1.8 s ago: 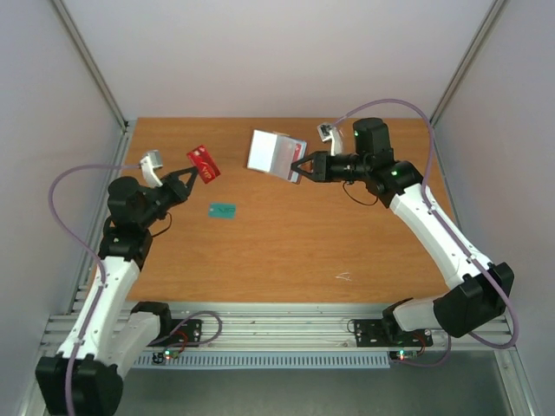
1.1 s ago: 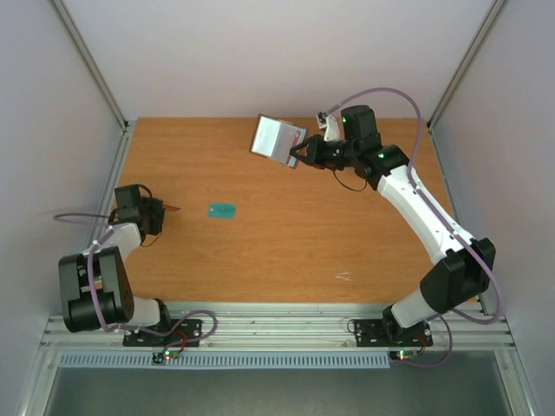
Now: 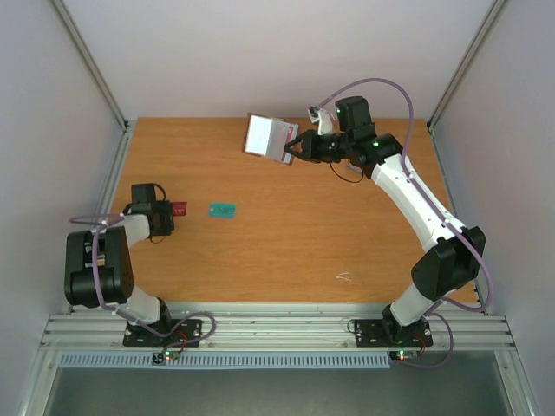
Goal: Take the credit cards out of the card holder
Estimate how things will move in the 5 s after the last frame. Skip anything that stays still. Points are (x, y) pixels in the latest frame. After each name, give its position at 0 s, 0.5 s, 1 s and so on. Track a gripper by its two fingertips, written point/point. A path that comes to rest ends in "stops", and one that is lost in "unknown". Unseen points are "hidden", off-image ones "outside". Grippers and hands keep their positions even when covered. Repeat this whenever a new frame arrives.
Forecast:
brown card holder with clear sleeves: (271, 139) (263, 166) (249, 195) (245, 198) (245, 199) (243, 201) (243, 203) (243, 203) (262, 190) (284, 174) (247, 187)
red credit card: (280, 141) (272, 167) (258, 195) (254, 196) (255, 195) (253, 198) (252, 199) (251, 199) (271, 188) hidden hidden
robot's left gripper: (170, 220)/(170, 210) (192, 186)/(199, 167) (227, 186)/(229, 193) (235, 200)/(235, 200) (237, 199)/(237, 199) (233, 182)/(238, 196) (234, 186)/(234, 187) (234, 187)/(234, 187) (221, 181)/(227, 183) (218, 185)/(222, 188) (238, 191)/(242, 195)
robot's right gripper: (286, 149)/(288, 148) (281, 172)/(283, 170) (270, 199)/(271, 196) (262, 198)/(264, 193) (249, 193)/(251, 189) (241, 198)/(243, 194) (258, 196)/(263, 186) (257, 197)/(260, 192) (277, 185)/(279, 183) (292, 173)/(295, 170) (254, 184)/(257, 181)

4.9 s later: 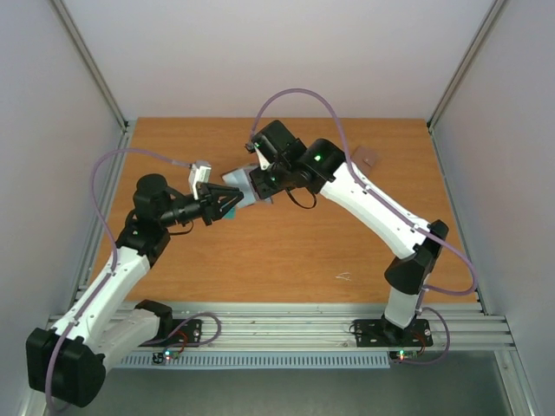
brown card holder with clear sleeves: (248, 186) (242, 189) (238, 188) (233, 186) (231, 185) (231, 185) (233, 185) (237, 183) (255, 171) (263, 155) (262, 146)
red credit card: hidden (245, 190) (243, 188) (241, 187) (239, 186) (239, 186) (239, 186) (233, 185) (197, 188) (173, 205) (173, 205)
robot's left gripper: (239, 191)/(242, 195) (231, 187)/(235, 190) (233, 185)/(233, 186) (232, 184)/(232, 184) (229, 184)/(229, 184) (227, 183)/(227, 183) (226, 184)/(226, 184) (222, 180)/(222, 180) (186, 175)/(186, 175) (161, 209)/(161, 209) (160, 211)/(160, 211)
robot's right gripper: (257, 183)/(260, 181) (250, 189)/(252, 186) (245, 189)/(246, 186) (245, 199)/(249, 186) (253, 195)/(253, 192) (253, 195)/(253, 192) (254, 195)/(254, 192) (262, 191)/(263, 188) (279, 177)/(281, 176) (278, 162)/(280, 161) (278, 150)/(280, 150)

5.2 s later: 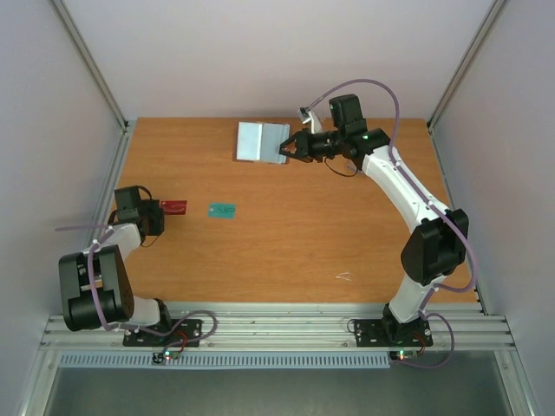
brown card holder with clear sleeves: (262, 143) (261, 143) (261, 144) (259, 157) (253, 186) (238, 202) (233, 196) (227, 197) (233, 196) stops
robot's left gripper: (160, 210)/(160, 210) (162, 207)/(162, 207) (166, 219)/(166, 210) (166, 205)/(169, 187) (213, 177)/(220, 183) (231, 201)/(232, 205) (231, 197)/(231, 197) (229, 194)/(229, 195) stops
robot's right gripper: (277, 151)/(279, 150) (277, 151)/(278, 150) (276, 152)/(277, 152) (282, 158)/(283, 156) (276, 188)/(277, 186) (258, 206)/(259, 203) (239, 210)/(249, 186) (238, 221)/(249, 183) (256, 196)/(264, 177) (250, 185)/(252, 181) (238, 191)/(239, 188)

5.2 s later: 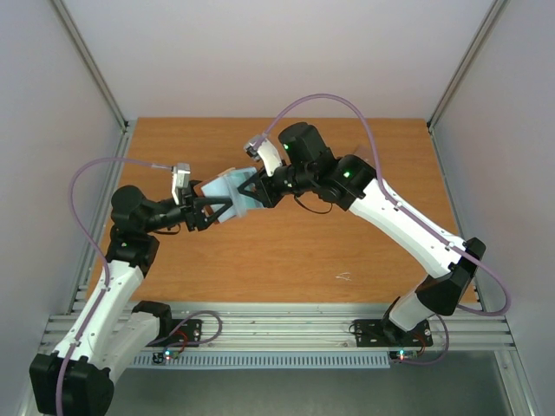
brown card holder with clear sleeves: (232, 193) (231, 195) (230, 196) (234, 194) (239, 193) (248, 191) (247, 190) (233, 191) (231, 187) (237, 190) (242, 195)
robot's left gripper: (226, 187)/(231, 202) (224, 185)/(232, 203) (228, 195)/(228, 196) (226, 194)/(227, 194) (205, 180)/(210, 180) (185, 180)/(190, 179) (235, 190)/(238, 194) (234, 191)/(238, 196) (232, 184)/(232, 184) (215, 175)/(218, 179) (214, 184)/(221, 195)
robot's right gripper: (240, 190)/(241, 187) (237, 194)/(238, 191) (239, 198)/(245, 184) (246, 193)/(250, 180) (248, 182)/(250, 179) (276, 175)/(278, 172) (256, 183)/(258, 181) (244, 190)/(246, 187) (246, 180)/(247, 178) (257, 185)/(258, 183) (259, 191)/(260, 189)

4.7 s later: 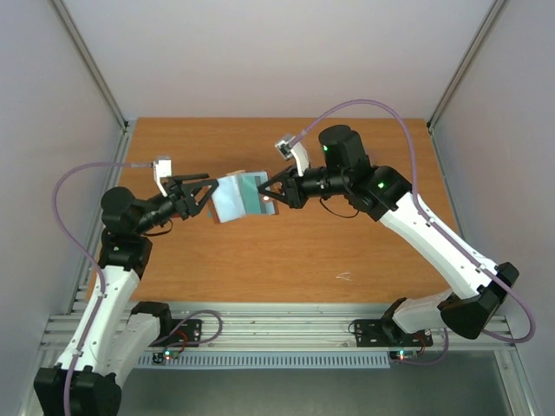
brown card holder with clear sleeves: (243, 196) (241, 195) (239, 187) (229, 184) stops
robot's left gripper: (208, 176)/(216, 183) (217, 186)/(222, 201) (216, 185)/(221, 196) (217, 187)/(217, 187) stops
robot's right gripper: (260, 189)/(261, 187) (260, 187)/(261, 185) (257, 180)/(258, 178) (261, 182)/(272, 165) (253, 185)/(258, 171) (250, 182)/(256, 169) (251, 183)/(259, 169) (249, 182)/(254, 170) (238, 194)/(239, 186) (239, 183)/(240, 181) (235, 183)/(238, 177)

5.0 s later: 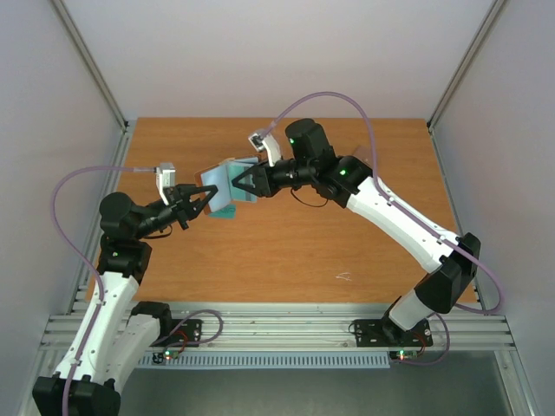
brown card holder with clear sleeves: (228, 183) (231, 183) (231, 183) (230, 182) (230, 181) (229, 182) (230, 184) (229, 187) (226, 188) (221, 191) (216, 190)
robot's left gripper: (215, 187)/(215, 188) (215, 187)/(215, 187) (215, 187)/(215, 187) (215, 187)/(215, 187) (215, 187)/(215, 188) (215, 188)/(215, 188) (215, 188)/(215, 189) (215, 189)/(215, 189) (212, 186)/(217, 193) (210, 188)/(222, 202) (207, 188)/(223, 204)
robot's right gripper: (234, 185)/(238, 177) (256, 181)/(259, 174) (256, 182)/(258, 178) (249, 177)/(253, 170) (250, 173)/(256, 164) (247, 172)/(255, 159) (243, 179)/(248, 167) (230, 186)/(232, 181) (226, 180)/(227, 179) stops

